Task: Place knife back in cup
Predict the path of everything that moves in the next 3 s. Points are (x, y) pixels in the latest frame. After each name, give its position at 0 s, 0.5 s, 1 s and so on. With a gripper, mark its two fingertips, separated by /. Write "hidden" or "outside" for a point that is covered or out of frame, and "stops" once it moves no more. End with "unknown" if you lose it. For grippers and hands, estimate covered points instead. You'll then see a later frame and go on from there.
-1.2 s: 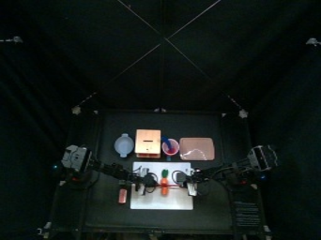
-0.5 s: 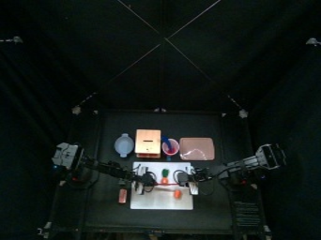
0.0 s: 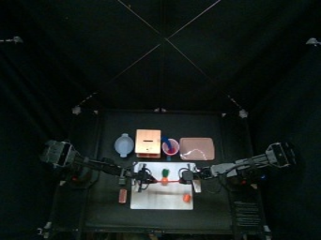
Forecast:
red plastic knife: (169, 181) (169, 175) (169, 175) (169, 175) (174, 171) (180, 165) (187, 159)
orange toy carrot piece: (187, 198) (228, 233) hidden hidden hidden hidden hidden
robot's left gripper: (156, 179)/(155, 183) (155, 173)/(154, 177) (155, 173)/(154, 177) (156, 173)/(155, 177) (155, 166)/(154, 179) stops
robot's right gripper: (181, 184)/(180, 182) (180, 179)/(180, 177) (180, 179)/(180, 177) (181, 179)/(180, 177) (181, 179)/(181, 177) (188, 174)/(188, 172) (199, 160)/(199, 158)

